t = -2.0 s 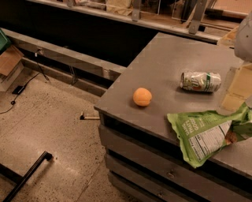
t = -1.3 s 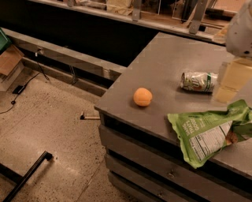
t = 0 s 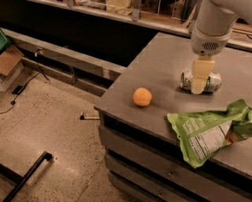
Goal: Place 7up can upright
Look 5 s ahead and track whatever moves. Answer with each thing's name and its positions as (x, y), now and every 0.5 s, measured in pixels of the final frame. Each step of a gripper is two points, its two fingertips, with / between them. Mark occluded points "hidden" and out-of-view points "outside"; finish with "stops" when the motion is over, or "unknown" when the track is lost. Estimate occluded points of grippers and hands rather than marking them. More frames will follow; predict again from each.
silver and green 7up can: (200, 82) (200, 82) (200, 82) (200, 82) (202, 85) (204, 79) (207, 74) (215, 61) (214, 58) stops
robot gripper with yellow fingers: (196, 93)/(196, 56) (191, 95)/(192, 61) (189, 99)/(190, 66) (187, 103)/(189, 70) (187, 102)/(189, 74) (188, 93)/(191, 75) (189, 89)/(192, 71) (195, 72)/(197, 55) (193, 69)/(196, 52) (193, 67)/(195, 49) (199, 62)/(199, 44)

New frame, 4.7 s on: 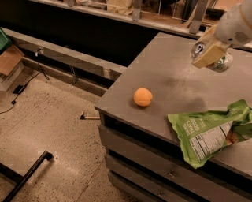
silver and green 7up can: (212, 57) (213, 56) (211, 47) (214, 47) (212, 52) (210, 57) (207, 58) (203, 59) (200, 62) (200, 65) (200, 67)
robot gripper with yellow fingers: (193, 65)/(195, 47) (201, 60)/(201, 43) (206, 47)/(203, 30) (207, 46)/(205, 30) (204, 49)/(205, 34) (201, 53)/(203, 39) (198, 54)/(201, 40) (196, 54)/(199, 41) (194, 56)/(198, 45) (193, 59)/(198, 48) (193, 62)/(198, 51)

